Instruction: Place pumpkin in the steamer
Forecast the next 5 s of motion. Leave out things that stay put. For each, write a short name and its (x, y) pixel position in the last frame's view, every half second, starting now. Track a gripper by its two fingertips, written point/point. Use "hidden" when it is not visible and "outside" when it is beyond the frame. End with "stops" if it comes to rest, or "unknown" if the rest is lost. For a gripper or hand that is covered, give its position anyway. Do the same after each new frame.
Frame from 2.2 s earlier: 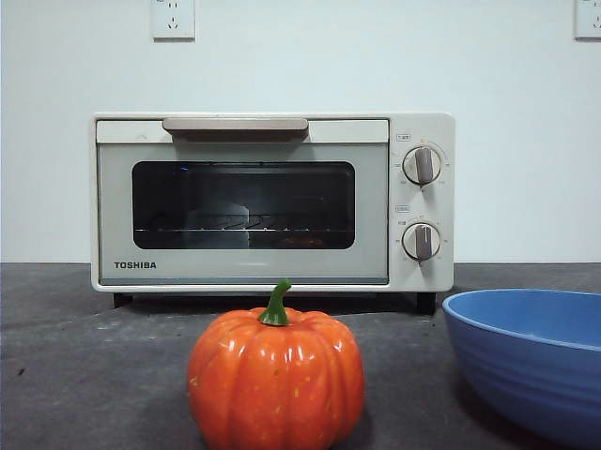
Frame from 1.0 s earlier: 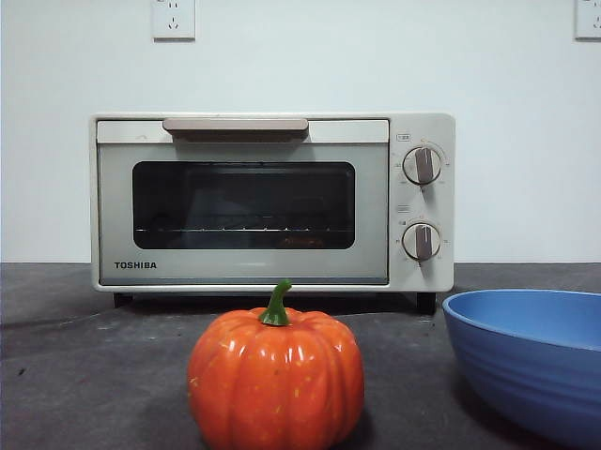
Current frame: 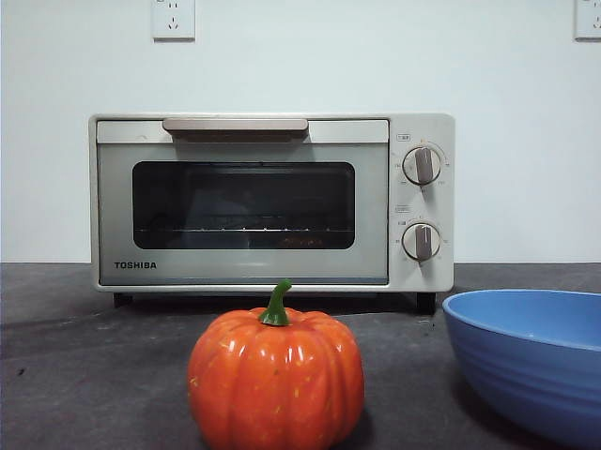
orange pumpkin with green stem: (276, 375) (276, 375) (276, 375) (276, 375) (276, 375) (276, 375) (298, 341) (474, 251) (566, 251) (562, 321) (568, 339)
right gripper: outside outside (434, 3)/(489, 81) (302, 165)/(394, 214) (231, 305)/(340, 292) (204, 416)/(324, 360) (237, 389)/(340, 329) (445, 285)/(500, 252) (548, 285)/(582, 260) (534, 354)/(575, 317) (530, 198)/(593, 193)

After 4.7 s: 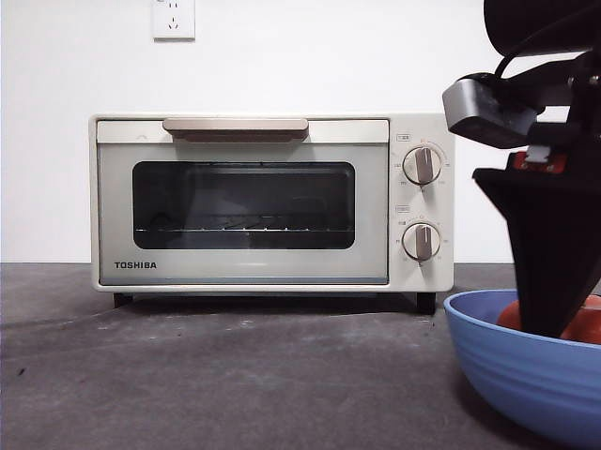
cream oven door with window and handle: (242, 202) (242, 202) (242, 202) (242, 202) (242, 202) (242, 202) (239, 201) (235, 203) (228, 215) (221, 234) (216, 261)
left gripper: outside outside (109, 28)/(104, 32) (178, 48)/(172, 52) (231, 83)/(225, 87) (240, 114)/(235, 117) (247, 121)/(241, 124) (232, 132)/(225, 135) (217, 166)/(210, 169) (207, 219)/(200, 223) (202, 272)/(195, 274)
right gripper: (535, 366)/(578, 323) (528, 107)/(599, 122) outside outside outside outside outside outside outside outside outside

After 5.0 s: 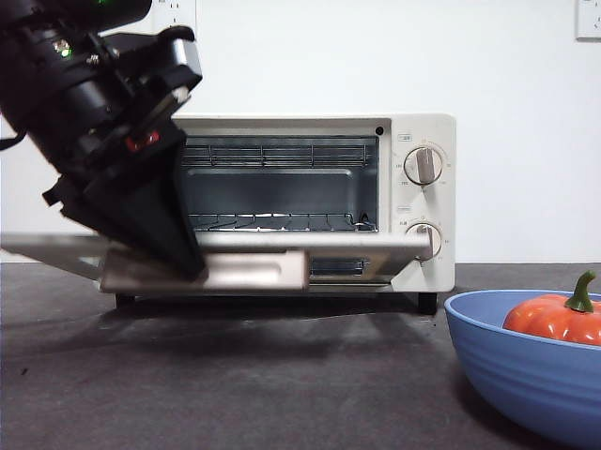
orange pumpkin with green stem: (569, 338) (569, 338) (569, 338) (569, 338) (569, 338) (569, 338) (577, 334) (546, 303) (410, 163) (290, 169) (277, 184)
blue ribbed bowl: (573, 366) (573, 366) (573, 366) (573, 366) (573, 366) (573, 366) (581, 363) (555, 329) (410, 171) (287, 176) (273, 191)
cream oven door with window and handle: (216, 262) (215, 318) stops
left gripper: (202, 274)/(194, 277) (199, 283)/(191, 288) (158, 166)/(150, 170) outside outside outside outside outside outside outside outside
right gripper: outside outside outside outside outside (599, 301)/(599, 315) (599, 360)/(599, 363) (595, 333)/(595, 336) (481, 193)/(490, 197) (346, 196)/(353, 199) (328, 200)/(337, 203)

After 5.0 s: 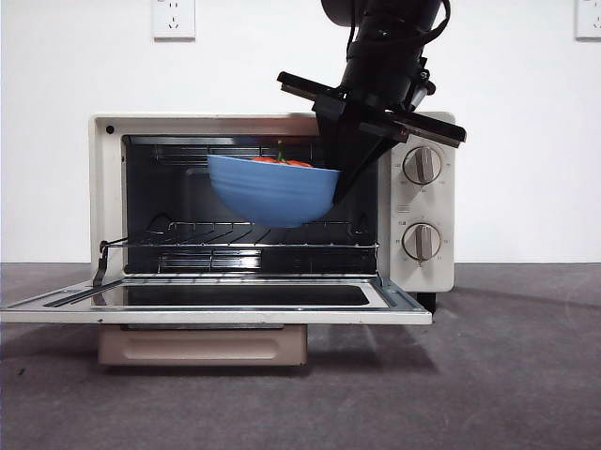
orange pumpkin with green stem: (278, 184) (266, 199) (266, 199) (266, 199) (266, 199) (266, 199) (266, 199) (266, 199) (266, 196) (268, 185) hidden
blue ribbed bowl: (273, 190) (269, 208) (268, 208) (268, 208) (268, 208) (268, 208) (268, 208) (268, 208) (268, 205) (271, 192) (274, 190)
cream oven door with window and handle: (215, 316) (215, 316) (215, 316) (215, 316) (215, 316) (215, 316) (215, 316) (215, 316) (215, 308) (218, 257) (232, 207)
left gripper: outside outside outside outside outside outside outside outside (8, 331)/(4, 337) (40, 292)/(36, 297) (89, 193)/(87, 198)
right gripper: (329, 201)/(336, 203) (309, 190)/(345, 199) (337, 132)/(386, 142) outside outside outside outside outside outside outside outside

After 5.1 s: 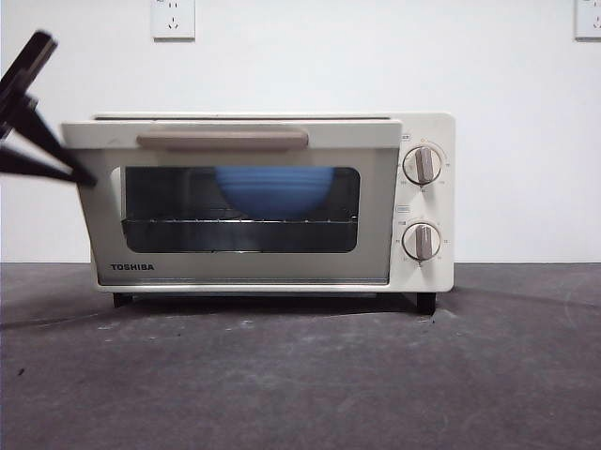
left gripper: (96, 180)/(93, 185) (103, 146)/(100, 151) outside outside outside outside outside outside outside outside outside

